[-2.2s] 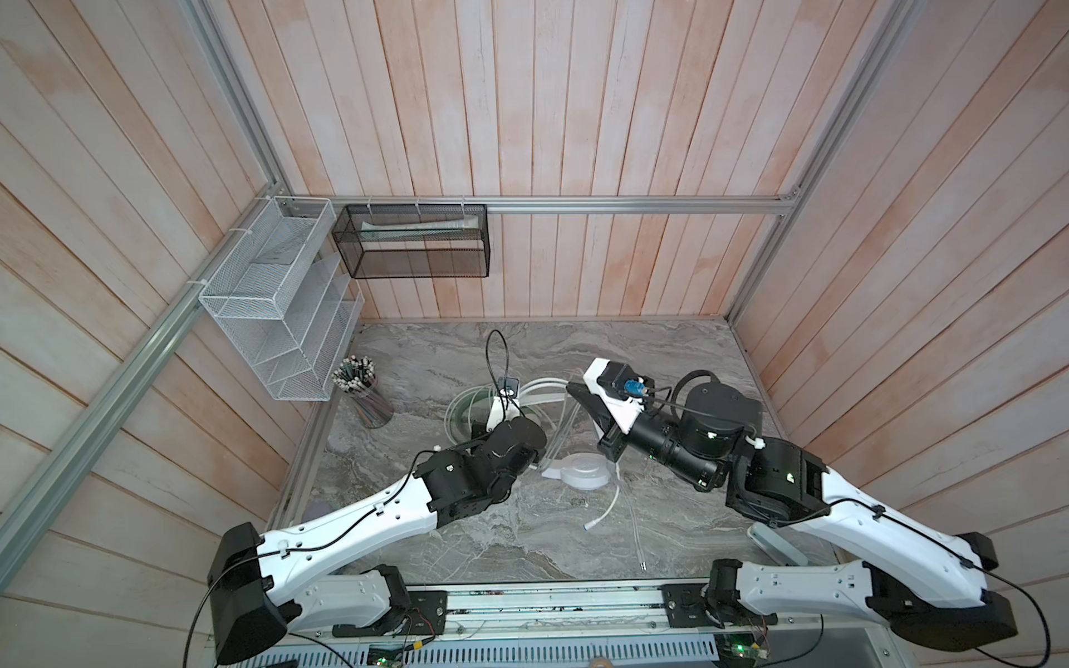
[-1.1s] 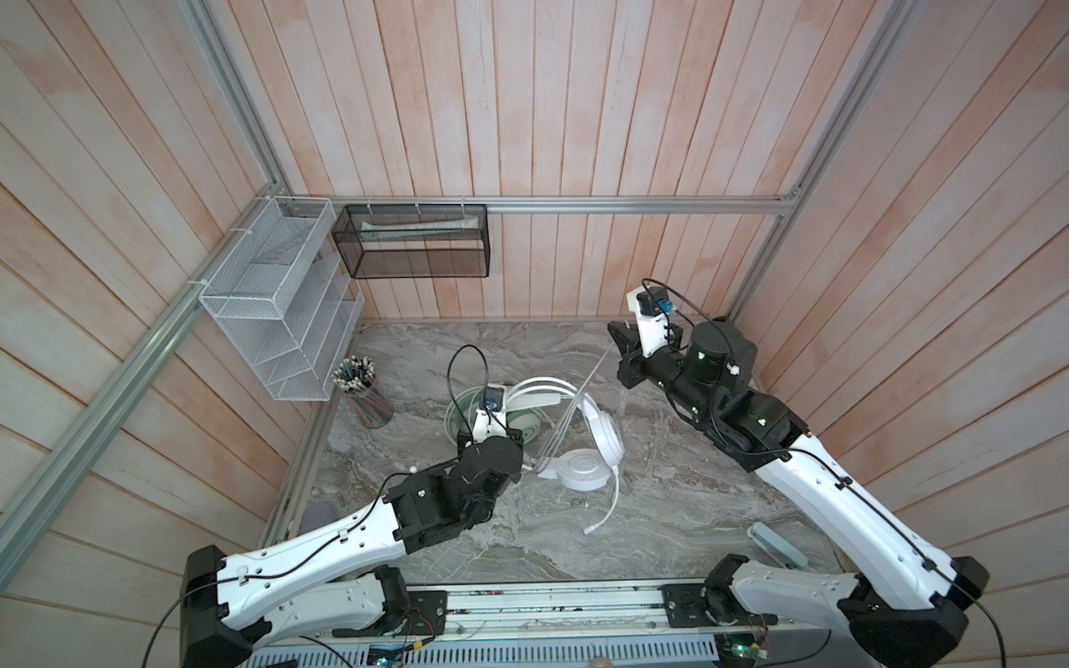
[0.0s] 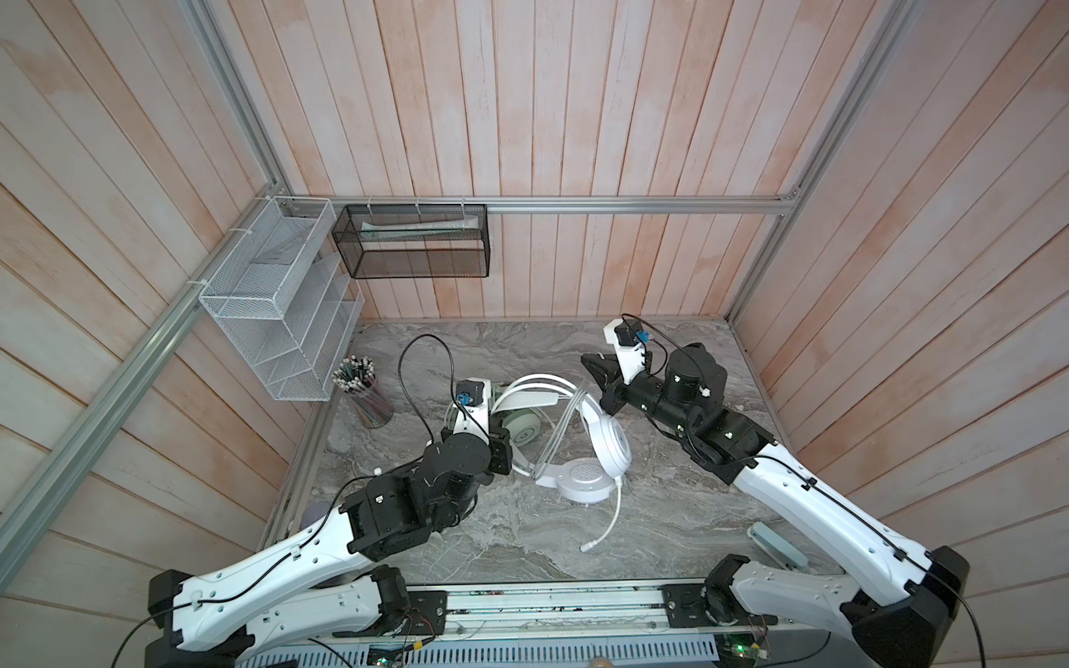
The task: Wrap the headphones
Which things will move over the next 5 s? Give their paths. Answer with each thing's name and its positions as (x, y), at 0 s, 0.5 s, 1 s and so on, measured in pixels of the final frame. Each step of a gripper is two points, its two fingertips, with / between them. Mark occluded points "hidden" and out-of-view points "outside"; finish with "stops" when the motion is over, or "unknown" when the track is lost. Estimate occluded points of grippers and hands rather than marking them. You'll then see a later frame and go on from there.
white headphones with cable: (566, 438) (566, 439) (567, 430) (568, 422) (565, 419) (562, 416) (566, 416) (566, 414) (566, 414) (566, 412) (561, 406)
left gripper: (488, 423)/(498, 424) (488, 421)/(498, 423) (487, 408)/(497, 411) (486, 397)/(496, 400) (483, 393)/(494, 395) (483, 390)/(494, 392) stops
right gripper: (581, 359)/(585, 354) (581, 369)/(585, 364) (590, 371)/(604, 360) (600, 372)/(625, 357) (606, 373)/(640, 356) (611, 379)/(644, 362) (622, 392)/(630, 381) (619, 408)/(626, 400) (604, 445)/(609, 440) (571, 476)/(576, 471) (559, 473)/(563, 468)

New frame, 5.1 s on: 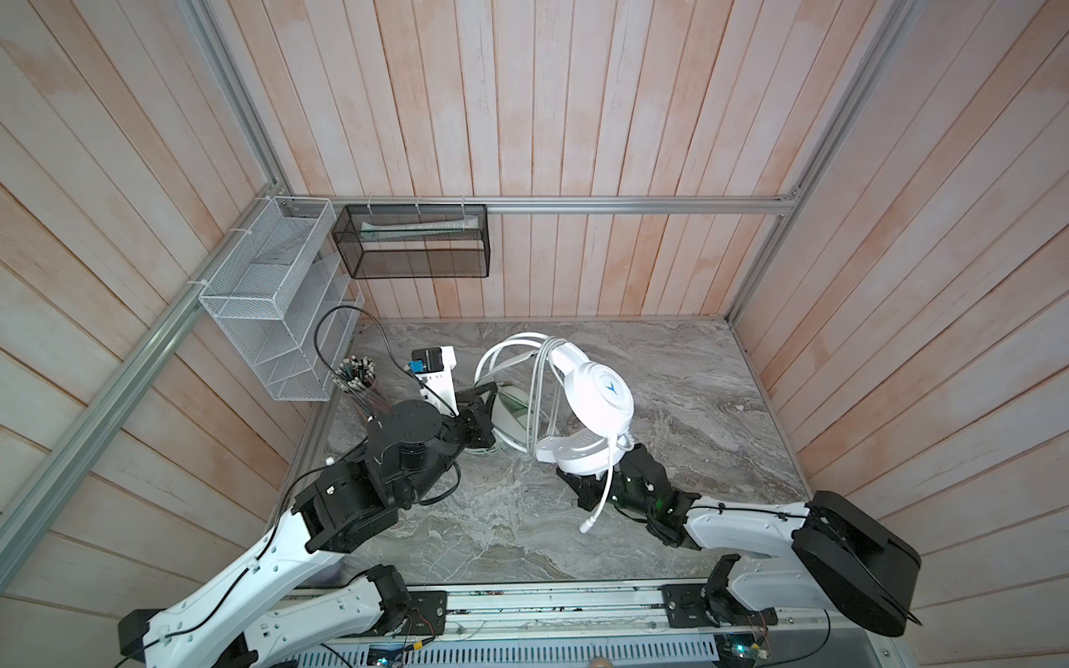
white headphones with cable: (560, 404) (555, 401) (552, 397) (551, 397) (551, 397) (550, 397) (547, 396) (522, 387) (516, 389) (513, 393) (510, 397)
left gripper: (484, 382)/(496, 384) (482, 382)/(494, 383) (480, 380)/(492, 381) (481, 381)/(493, 382) (481, 381)/(493, 382) (481, 381)/(493, 382) (477, 382)/(488, 384) (456, 381)/(467, 383) (452, 384)/(463, 385) stops
right gripper: (556, 473)/(560, 468) (536, 492)/(539, 487) (516, 504)/(519, 499) (510, 508)/(513, 503) (511, 508)/(514, 503) (514, 505)/(517, 500) (516, 510)/(519, 505) (506, 533)/(509, 528) stops

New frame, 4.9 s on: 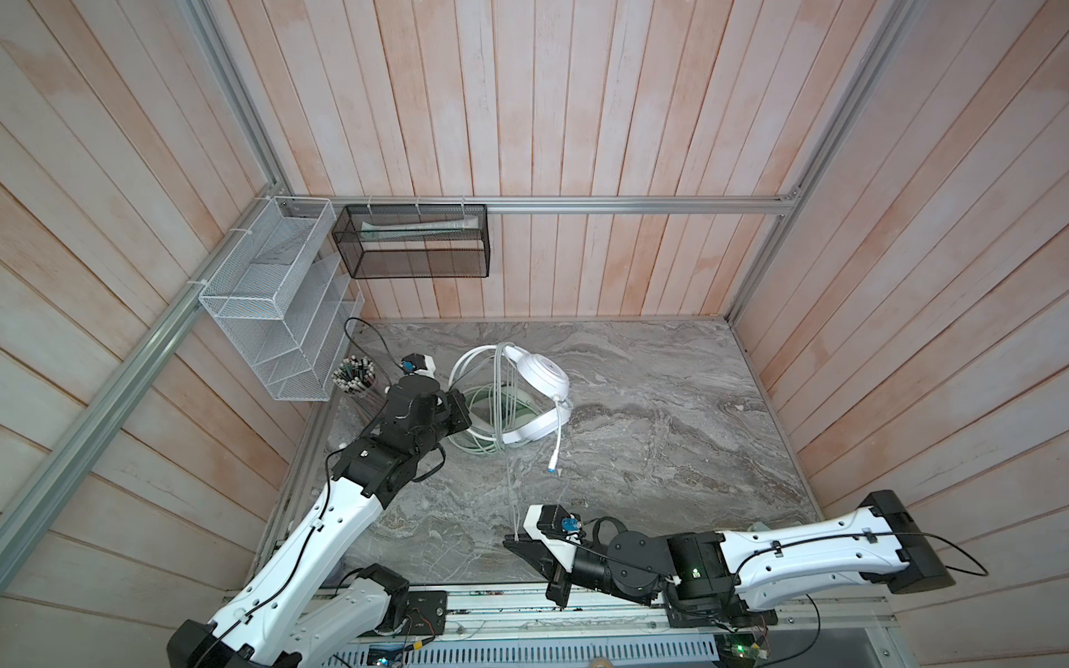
white headphones with cable: (511, 396) (508, 400) (518, 408) (524, 412) (529, 414) (544, 421) (551, 424) (556, 426) (555, 436) (552, 448) (561, 441)
left gripper: (449, 389)/(459, 391) (447, 393)/(457, 395) (454, 399)/(463, 401) (461, 404)/(471, 406) (469, 406)/(479, 407) (485, 412)/(495, 414) (493, 416)/(503, 418) (497, 418)/(507, 420) (497, 427)/(507, 429) (496, 438)/(506, 439) (502, 430)/(512, 432)
right gripper: (503, 543)/(506, 538) (507, 533)/(510, 528) (506, 505)/(510, 500) (511, 454)/(514, 449) (532, 418)/(537, 413) (547, 415)/(552, 410) (555, 413)/(560, 408) (561, 409)/(566, 404) (563, 414)/(568, 409) (564, 422)/(569, 417) (575, 412)/(580, 406)

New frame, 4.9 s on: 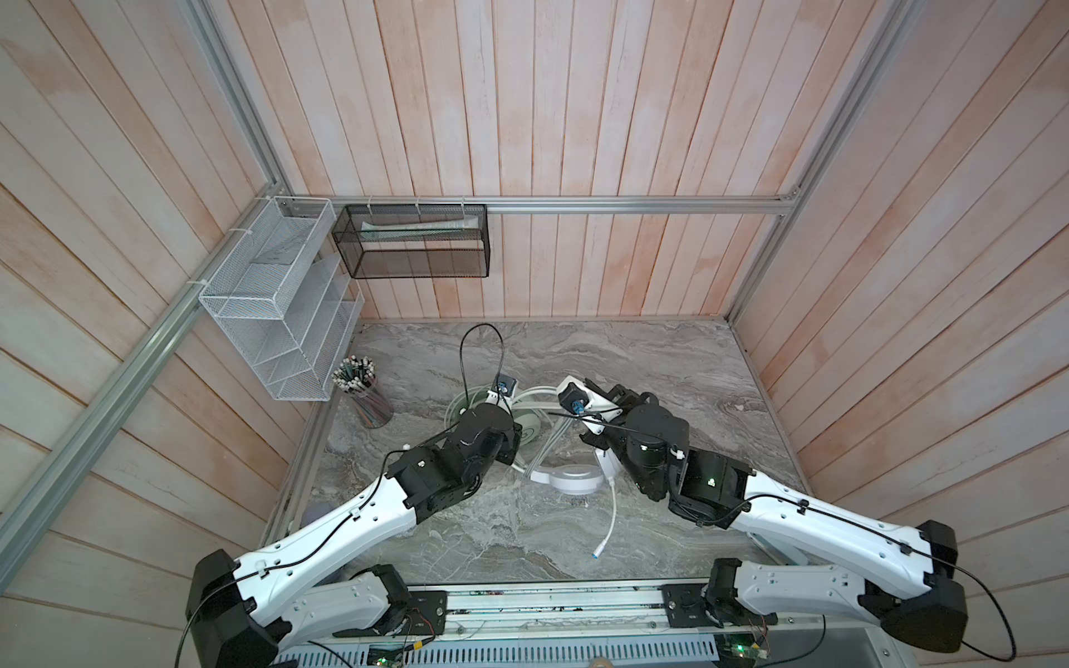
white headphones with cable: (560, 441) (565, 440) (571, 439) (559, 466) (555, 473) (557, 469) (557, 460) (558, 458) (556, 464) (549, 477) (541, 491)
left gripper: (501, 431)/(511, 433) (504, 428)/(514, 430) (508, 426)/(518, 428) (503, 446)/(513, 449) (496, 444)/(506, 447) (490, 433)/(500, 436) (487, 424)/(497, 427) (489, 425)/(499, 429) (491, 435)/(501, 438) (489, 451)/(499, 455) (486, 469)/(496, 473)
right gripper: (573, 412)/(578, 407) (583, 407)/(588, 402) (593, 402)/(598, 397) (602, 388)/(607, 385) (606, 397)/(611, 393) (603, 409)/(608, 404) (597, 416)/(604, 411) (615, 422)/(632, 417) (635, 423)/(664, 420) (639, 425)/(671, 423) (640, 428)/(673, 426)

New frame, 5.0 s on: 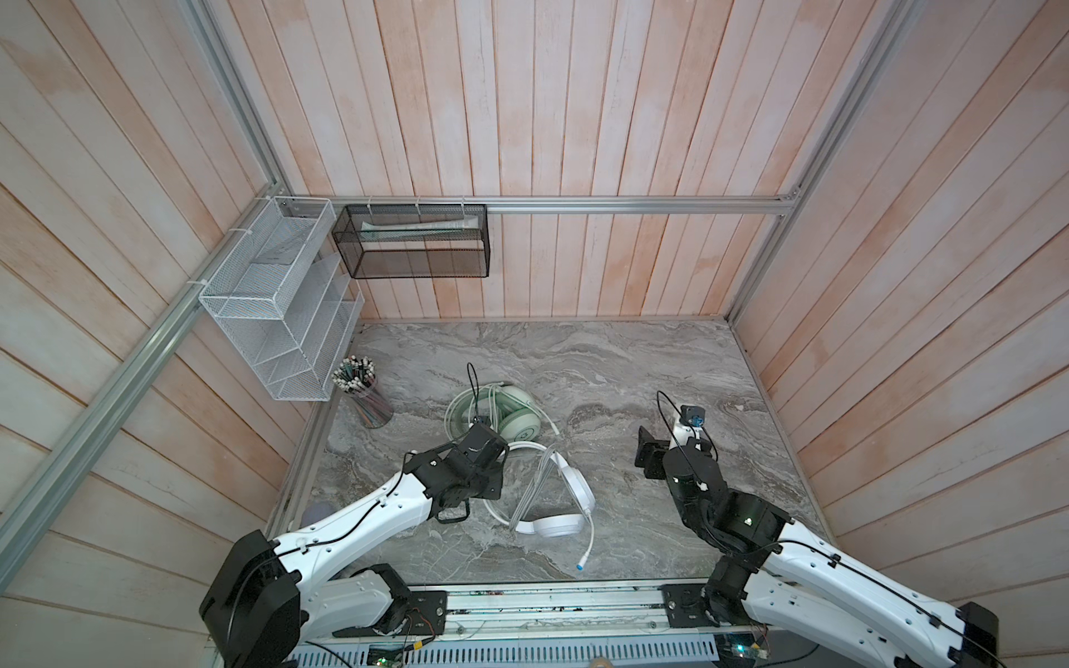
white headphones with cable: (541, 491) (574, 445) (591, 412) (598, 399) (605, 393) (613, 389) (620, 385) (612, 403) (603, 422) stops
left gripper: (486, 469)/(496, 473) (518, 425)/(528, 428) (538, 396)/(548, 399) (548, 383)/(558, 387) (556, 377)/(566, 381) (565, 373)/(575, 376) (573, 368)/(583, 372) (565, 387)/(575, 391) (556, 407)/(566, 410) stops
right gripper: (640, 428)/(673, 426) (666, 417)/(707, 424) (680, 419)/(727, 428) stops

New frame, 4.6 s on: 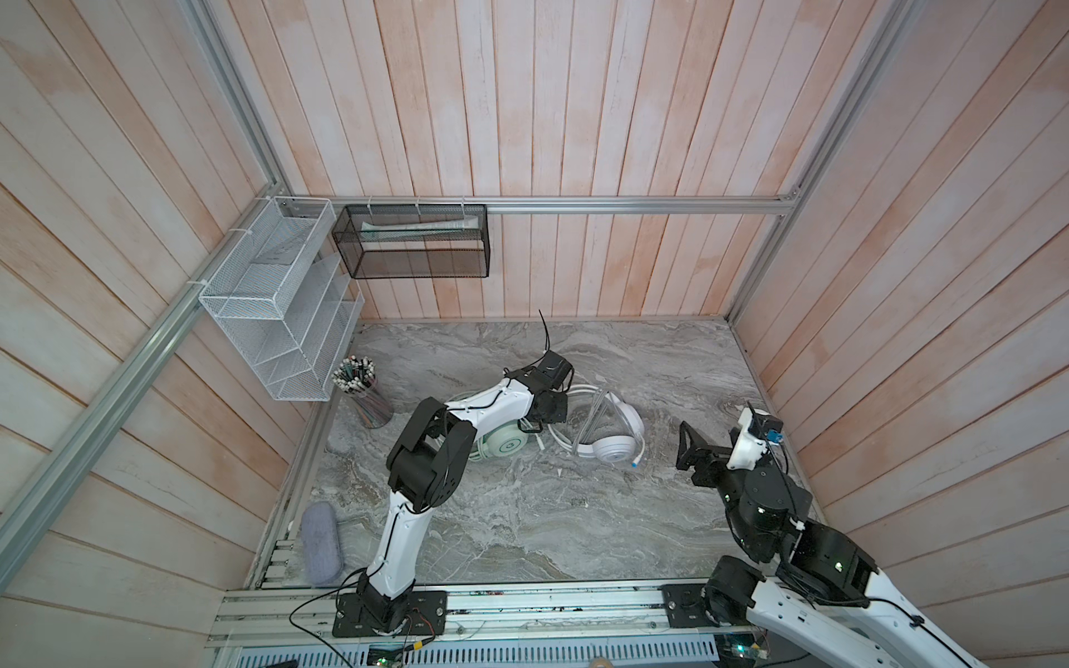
left gripper: (551, 411)/(563, 414) (548, 408)/(565, 413) (545, 406)/(566, 412) (545, 402)/(567, 408) (547, 390)/(571, 396) (553, 362)/(578, 365) (543, 340)/(578, 343) (483, 376)/(524, 378) (435, 415)/(478, 417) (423, 431)/(466, 433) (427, 431)/(468, 433)
right gripper: (683, 421)/(733, 429) (683, 421)/(733, 429) (683, 421)/(733, 429) (683, 421)/(733, 429) (683, 421)/(733, 429) (682, 421)/(733, 429) (685, 421)/(735, 430) (695, 424)/(742, 441) (702, 409)/(747, 427) (699, 397)/(745, 410) (688, 405)/(736, 416)

